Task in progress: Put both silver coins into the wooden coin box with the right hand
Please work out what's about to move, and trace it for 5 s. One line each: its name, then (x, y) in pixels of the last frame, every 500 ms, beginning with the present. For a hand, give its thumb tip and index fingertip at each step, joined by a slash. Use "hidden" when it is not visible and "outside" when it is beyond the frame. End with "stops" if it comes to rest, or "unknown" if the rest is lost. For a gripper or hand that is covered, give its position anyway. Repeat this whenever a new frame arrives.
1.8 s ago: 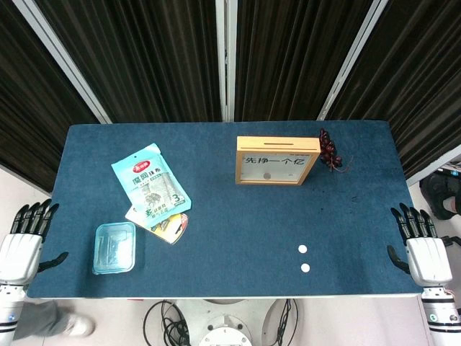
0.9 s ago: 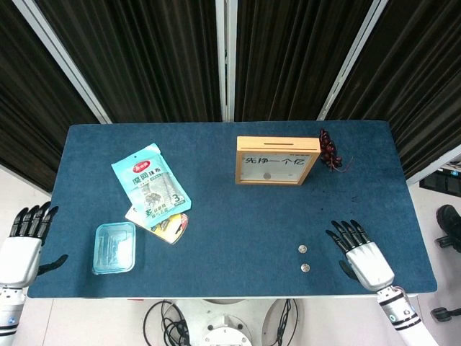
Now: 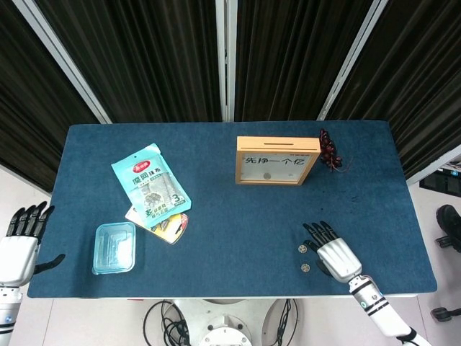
silver coin: (303, 249) (303, 249) (303, 249) (303, 249) (305, 251) (305, 254) (303, 256) (301, 258) (299, 253) (303, 213) (306, 157)
right robot hand: (318, 262)/(305, 242) (315, 262)/(301, 244) (314, 261)/(301, 245) (312, 259)/(301, 246) (311, 258)/(301, 246) (309, 258)/(300, 245) (307, 259)/(294, 243) (304, 260)/(295, 248) (302, 255)/(298, 248) (305, 216)/(303, 209) (308, 160)/(309, 154)

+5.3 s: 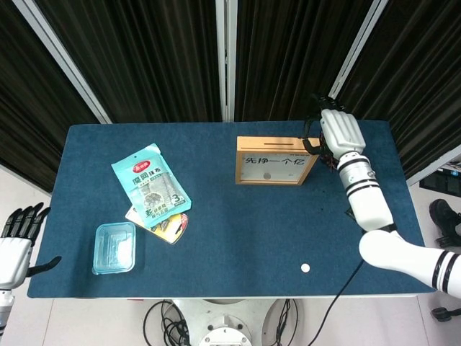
silver coin: (302, 137) (288, 138) (288, 144) (286, 145) (285, 145) (282, 152) (269, 176) stops
right robot hand: (304, 140)/(303, 135) (289, 141)/(289, 136) (290, 146)/(289, 141) (288, 146)/(288, 142) (287, 146)/(286, 142) (286, 146)/(286, 138) (287, 144)/(284, 119) (301, 161)/(289, 122) (327, 222)/(309, 186) (329, 269)/(313, 242) (316, 279)/(303, 265)

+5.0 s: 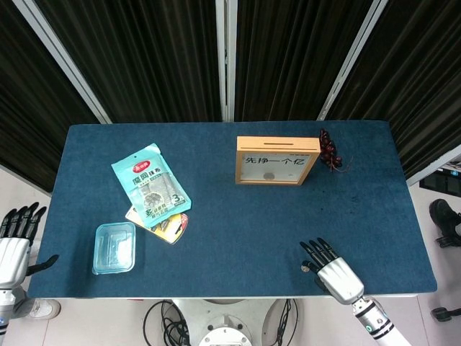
silver coin: (305, 267) (305, 267) (305, 267) (305, 267) (305, 267) (305, 267) (305, 267) (305, 268) (305, 268) (305, 267) (306, 253)
right robot hand: (316, 279)/(303, 265) (316, 277)/(306, 264) (315, 277)/(306, 264) (314, 275)/(304, 264) (313, 275)/(303, 264) (312, 273)/(303, 263) (311, 272)/(303, 264) (309, 271)/(301, 264) (308, 272)/(300, 263) (307, 270)/(303, 263) (308, 255)/(305, 249)

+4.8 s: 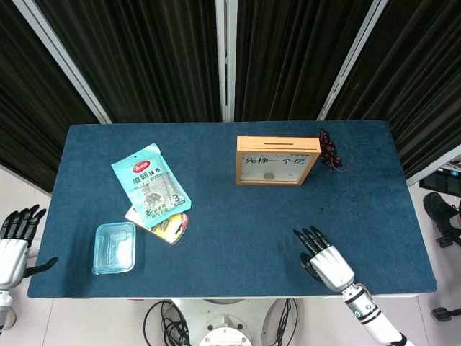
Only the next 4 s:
silver coin: (305, 265) (309, 229) (305, 164) (288, 141) (283, 143) (283, 144) (284, 145) hidden (279, 176)
right robot hand: (306, 267)/(303, 261) (311, 232)/(310, 226) (307, 167)/(307, 161) (289, 143)/(289, 138) (284, 145)/(284, 140) (284, 146)/(284, 141) (285, 146)/(285, 143) (285, 143)/(280, 128) (289, 146)/(283, 111)

